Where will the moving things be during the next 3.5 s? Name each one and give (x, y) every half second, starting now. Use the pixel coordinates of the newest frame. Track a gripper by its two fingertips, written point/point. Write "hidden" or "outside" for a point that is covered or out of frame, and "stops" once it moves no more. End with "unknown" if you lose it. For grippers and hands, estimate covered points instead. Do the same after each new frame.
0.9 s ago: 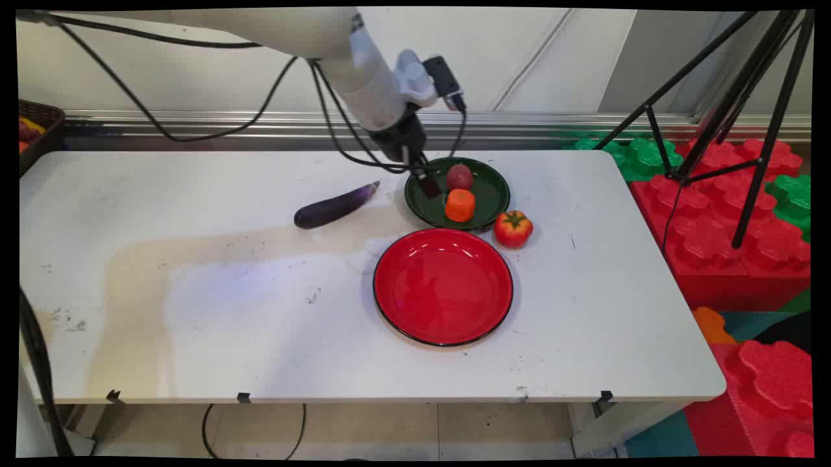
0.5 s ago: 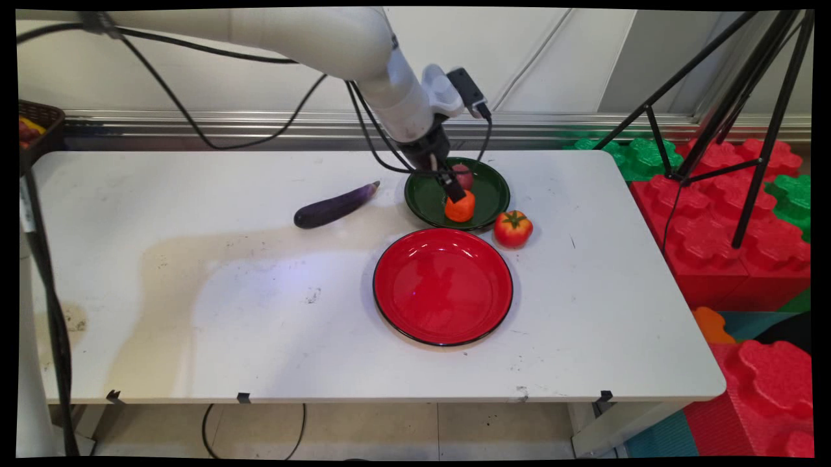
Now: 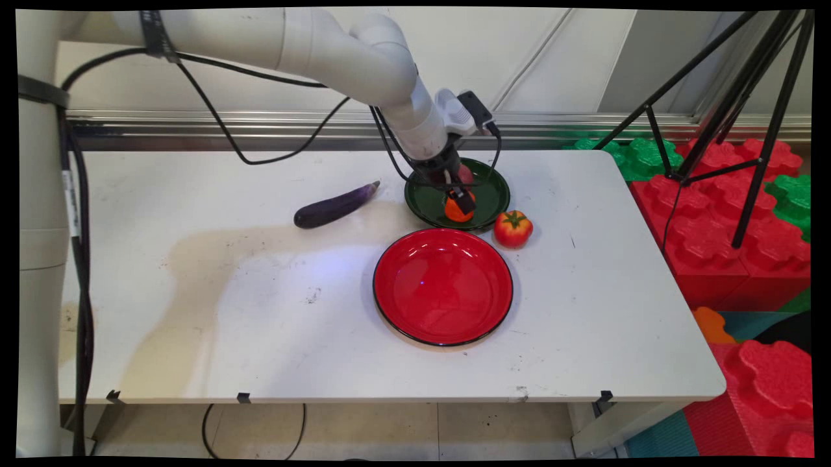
orange fruit: (460, 205) (460, 205) (458, 202) (453, 191) (435, 175) (376, 183) (340, 203) (331, 222)
black robot gripper: (469, 211)/(461, 188) (471, 214)/(463, 192) (469, 213)/(462, 194) (465, 201)/(457, 183) (445, 186)/(440, 167) (383, 197)/(380, 176) (345, 218)/(344, 195) (334, 239)/(334, 214)

